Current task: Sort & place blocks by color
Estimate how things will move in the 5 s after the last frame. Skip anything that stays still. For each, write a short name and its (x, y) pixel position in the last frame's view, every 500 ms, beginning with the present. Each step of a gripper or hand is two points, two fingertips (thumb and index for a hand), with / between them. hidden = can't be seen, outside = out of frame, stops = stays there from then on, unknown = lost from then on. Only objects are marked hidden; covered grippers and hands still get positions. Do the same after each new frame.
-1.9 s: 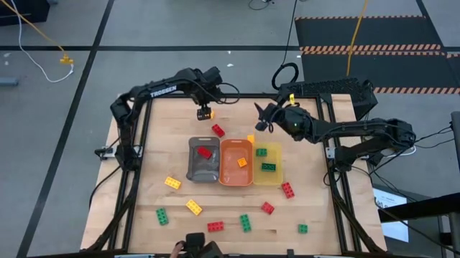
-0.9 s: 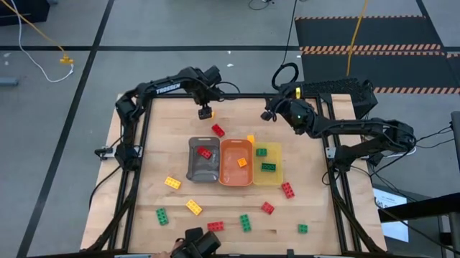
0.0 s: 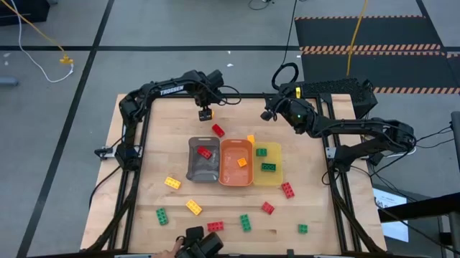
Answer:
long yellow brick: (207, 113) (206, 113) (206, 113) (204, 114) (201, 117) (195, 124) (195, 122) (195, 121) (197, 113) (222, 127) (234, 146)
operator's hand: (181, 240)/(165, 252) (181, 244)/(175, 254) (183, 244)/(177, 254) outside outside outside outside outside outside outside outside
robot's left gripper: (205, 104)/(207, 114) (205, 107)/(208, 118) (207, 109)/(209, 119) (206, 113)/(207, 118) (205, 119)/(205, 120) (195, 123)/(195, 124) (195, 115)/(198, 124) (194, 119)/(198, 128) (197, 108)/(199, 113) (223, 124)/(224, 130) (234, 142)/(234, 148)

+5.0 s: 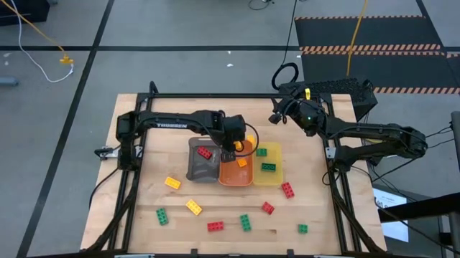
long yellow brick: (234, 146) (231, 158) (231, 165) stops
robot's left gripper: (234, 142)/(234, 148) (234, 132)/(236, 149) (222, 110)/(225, 124) (209, 99)/(209, 109) (215, 110)/(213, 117) (218, 124)/(215, 130) (218, 122)/(214, 132) (216, 118)/(215, 131) (213, 119)/(215, 129) (214, 125)/(219, 133) (211, 118)/(217, 126)

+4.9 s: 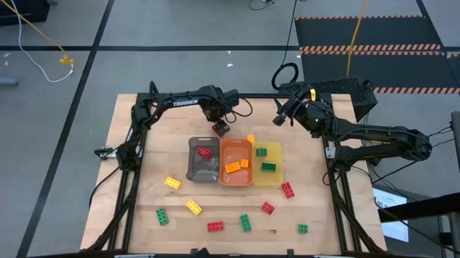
long red brick: (218, 130) (212, 127) (206, 123) (201, 120) stops
operator's hand: outside outside outside (177, 249)/(172, 255) (182, 247)/(171, 255) (183, 244)/(169, 250) (182, 242)/(168, 244) (185, 243)/(170, 244) (188, 243)/(173, 244) (189, 244)/(175, 245) (183, 247)/(175, 248)
robot's left gripper: (212, 119)/(217, 127) (212, 123)/(217, 131) (198, 112)/(203, 120) (198, 98)/(202, 108) (201, 94)/(196, 104) (192, 111)/(188, 118) (197, 111)/(193, 117) (201, 110)/(190, 122) (206, 114)/(197, 124) (204, 115)/(196, 123) (199, 111)/(195, 115)

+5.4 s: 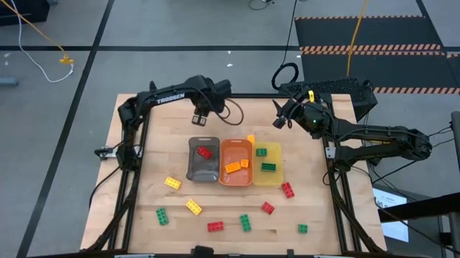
long red brick: hidden (204, 140) (198, 150) (197, 155) stops
robot's left gripper: (204, 105)/(203, 111) (206, 132)/(206, 138) (198, 143)/(198, 151) (197, 141)/(198, 152) (213, 114)/(216, 123) (212, 110)/(214, 116) (205, 113)/(208, 119) (200, 123)/(202, 128) (202, 129)/(204, 134) (203, 133)/(204, 139) (202, 134)/(203, 140)
robot's right gripper: (273, 99)/(281, 90) (273, 100)/(281, 90) (273, 99)/(281, 90) (273, 99)/(281, 90) (270, 103)/(277, 94) (260, 109)/(266, 100) (252, 110)/(258, 104) (249, 133)/(255, 128) (246, 136)/(253, 132) (243, 136)/(250, 133) (247, 133)/(255, 128)

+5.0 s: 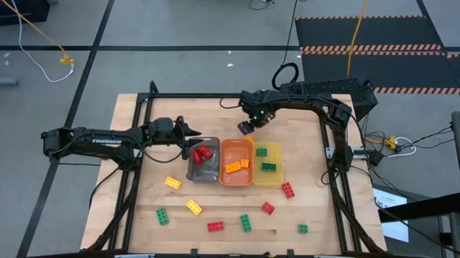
small yellow brick: (249, 138) (249, 140) (249, 140) (249, 138) (257, 131) (257, 133) (259, 133) (261, 132) (245, 125) (236, 148) (233, 154)
robot's right gripper: (247, 133)/(255, 128) (248, 139)/(256, 131) (246, 138)/(255, 130) (249, 132)/(257, 123) (249, 121)/(258, 113) (253, 133)/(262, 126) (252, 131)/(260, 125) (256, 130)/(259, 126) (245, 120)/(247, 117) (232, 152)/(233, 148) (231, 157)/(234, 144)

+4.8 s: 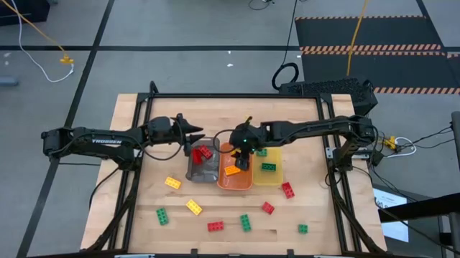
long red brick: (287, 190) (287, 190) (287, 190) (287, 190) (287, 190) hidden hidden hidden hidden (282, 180) (258, 171)
robot's left gripper: (204, 129)/(205, 135) (207, 130)/(208, 136) (208, 145)/(208, 152) (192, 158)/(193, 165) (182, 175)/(184, 181) (181, 178)/(182, 184) (185, 179)/(186, 186) (185, 179)/(186, 186) (187, 179)/(188, 186) (198, 175)/(198, 182) (219, 163)/(219, 172)
robot's right gripper: (231, 156)/(233, 148) (242, 163)/(245, 149) (269, 170)/(274, 156) (279, 178)/(284, 166) (288, 192)/(294, 180) (287, 197)/(295, 186) (288, 190)/(299, 183) (297, 186)/(300, 182) (296, 185)/(299, 181) (281, 185)/(283, 180) (256, 173)/(256, 166)

